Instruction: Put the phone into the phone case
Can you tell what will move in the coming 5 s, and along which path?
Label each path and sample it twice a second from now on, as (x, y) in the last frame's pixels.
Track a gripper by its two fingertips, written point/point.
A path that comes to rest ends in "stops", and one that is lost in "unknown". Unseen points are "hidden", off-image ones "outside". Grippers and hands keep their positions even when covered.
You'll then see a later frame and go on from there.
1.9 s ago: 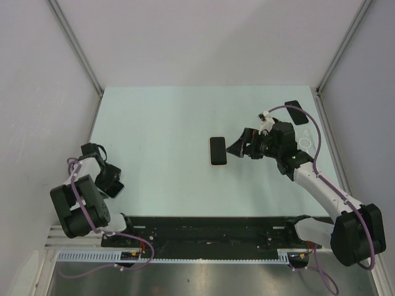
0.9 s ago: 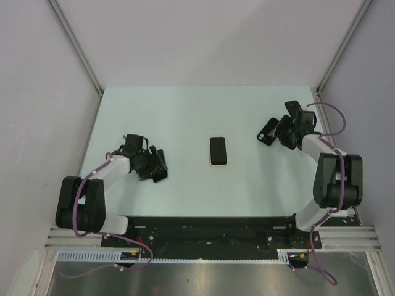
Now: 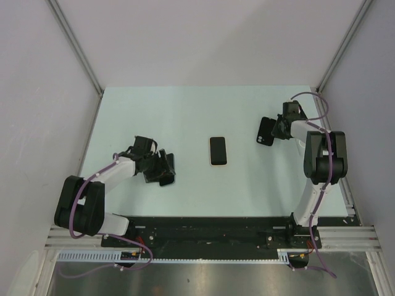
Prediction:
black phone case: (267, 131) (251, 125) (213, 166) (202, 179) (200, 181) stops
dark blue-edged phone: (167, 170) (168, 171) (169, 177) (171, 180) (173, 181) (173, 182) (173, 182) (173, 182) (174, 180) (185, 172) (201, 175)
robot's left gripper: (161, 180)/(174, 174) (163, 182)/(176, 176) (164, 187)/(176, 181) (166, 191)/(178, 185) (168, 192)/(179, 185) (168, 193)/(179, 186) (168, 193)/(179, 186) (168, 193)/(179, 186) (167, 193)/(181, 185) (168, 182)/(179, 177) (175, 180)/(175, 180)
robot's right gripper: (275, 136)/(275, 136) (261, 129)/(261, 129) (223, 166)/(223, 166) (213, 180)/(213, 180) (208, 182)/(210, 182) (189, 173)/(197, 174) (177, 172)/(184, 173) (175, 178)/(179, 178) (177, 177)/(177, 177) (189, 166)/(189, 166) (207, 174)/(207, 174)

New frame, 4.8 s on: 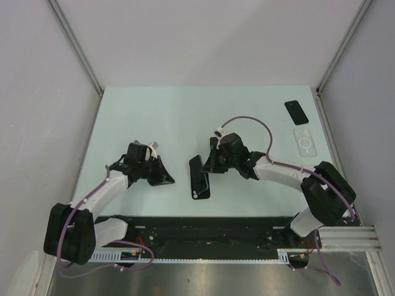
dark blue-edged phone: (199, 174) (205, 179) (200, 179) (198, 181) (197, 181) (199, 183) (199, 183) (199, 183) (200, 184) stops
robot's left gripper: (174, 181)/(174, 181) (180, 181)/(180, 181) (187, 189)/(187, 189) (189, 188)/(189, 188) (188, 188)/(188, 188) (180, 183)/(187, 180) (186, 184)/(192, 181) (191, 183)/(195, 181) (191, 188)/(194, 186) (193, 191)/(195, 190) (193, 192)/(195, 191)
robot's right gripper: (202, 170)/(202, 170) (209, 174)/(209, 174) (206, 176)/(206, 176) (203, 177)/(203, 177) (202, 177)/(203, 177) (206, 174)/(213, 177) (205, 178)/(214, 180) (199, 177)/(208, 180) (200, 174)/(206, 178) stops

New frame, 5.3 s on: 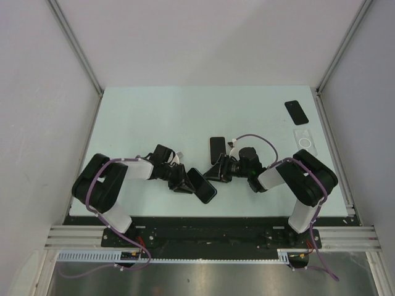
black phone case: (201, 186) (201, 186) (201, 186) (201, 187) (201, 187) (201, 187) (202, 187) (202, 186) (202, 185) (206, 178) (209, 171)
dark blue-edged phone: (201, 186) (201, 186) (201, 186) (201, 187) (201, 187) (201, 187) (202, 187) (202, 186) (202, 185) (206, 178) (209, 171)
robot's left gripper: (193, 192)/(195, 191) (193, 192)/(195, 191) (192, 192)/(195, 191) (192, 193)/(195, 191) (192, 193)/(195, 191) (192, 192)/(195, 190) (192, 191)/(195, 189) (192, 191)/(195, 189) (192, 190)/(195, 188) (191, 187)/(194, 185) (188, 173)/(197, 170)
robot's right gripper: (203, 176)/(206, 178) (203, 180)/(206, 182) (205, 184)/(205, 184) (205, 184)/(206, 185) (204, 185)/(205, 185) (204, 189)/(206, 189) (204, 190)/(208, 190) (204, 189)/(209, 188) (206, 188)/(208, 188) (208, 189)/(208, 189) (216, 176)/(216, 176)

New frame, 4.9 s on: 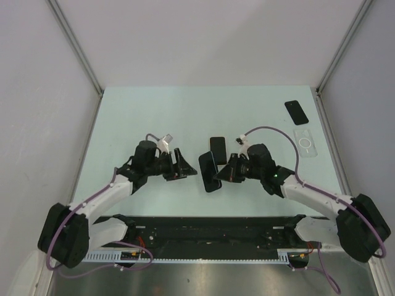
black phone case: (210, 172) (204, 167) (203, 168) (205, 173) (205, 180) (206, 182) (207, 181) (207, 172) (205, 172) (203, 170) (202, 166)
dark blue-edged phone: (210, 172) (204, 167) (203, 168) (205, 173) (205, 180) (206, 182) (207, 181) (207, 172) (205, 172) (203, 170) (202, 166)
robot's left gripper: (187, 175)/(197, 172) (194, 169)/(199, 169) (197, 168)/(198, 168) (200, 176)/(200, 176) (200, 182)/(200, 182) (201, 182)/(201, 182) (201, 181)/(201, 181) (201, 174)/(201, 174) (199, 173)/(199, 173) (198, 170)/(198, 170) (197, 167)/(197, 167)
robot's right gripper: (216, 177)/(216, 177) (212, 171)/(212, 171) (209, 172)/(210, 172) (213, 166)/(217, 165) (210, 164)/(214, 161) (213, 163)/(213, 163) (210, 166)/(214, 164) (209, 179)/(213, 178) (211, 180)/(211, 180) (207, 185)/(210, 185) (209, 185)/(209, 185)

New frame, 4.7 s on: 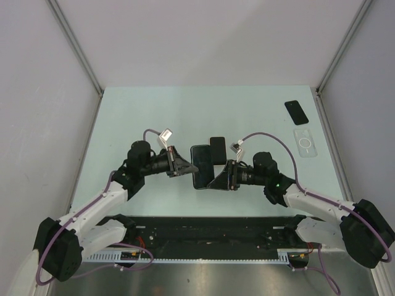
black phone case: (202, 167) (202, 165) (202, 176) (203, 189) (204, 190) (208, 177) (236, 137) (246, 133) (245, 143) (242, 149) (242, 149)
dark blue-edged phone: (202, 167) (202, 165) (202, 176) (203, 189) (204, 190) (208, 177) (236, 137) (246, 133) (245, 143) (242, 149) (242, 149)
robot's left gripper: (197, 168)/(197, 168) (197, 166)/(197, 166) (197, 176)/(197, 176) (199, 190)/(199, 190) (199, 190)/(199, 190) (196, 177)/(204, 180) (174, 161)/(189, 162) (173, 164)/(188, 165) stops
robot's right gripper: (207, 186)/(210, 186) (210, 183)/(210, 183) (219, 169)/(225, 165) (211, 167)/(216, 163) (208, 174)/(210, 172) (212, 167)/(212, 167) (252, 127)/(252, 128) (259, 130)/(259, 131) (251, 145)/(255, 150) (236, 160)/(241, 165) (257, 146)/(258, 146)

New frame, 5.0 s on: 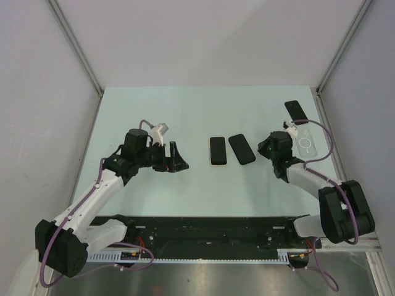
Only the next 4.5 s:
black phone case: (242, 149) (237, 149) (234, 149) stops
dark blue-edged phone: (242, 149) (237, 149) (234, 149) stops
slim black phone: (296, 112) (296, 112) (296, 112) (296, 112) (296, 112) (296, 112) (296, 112) (288, 113) (277, 123) (272, 145)
robot's right gripper: (260, 144)/(260, 145) (256, 152)/(256, 152) (253, 152)/(256, 153) (281, 106)/(296, 113) (285, 104)/(302, 106) (290, 111)/(306, 108) (288, 114)/(304, 111) (284, 114)/(297, 111) (273, 121)/(286, 120) (269, 141)/(281, 144)

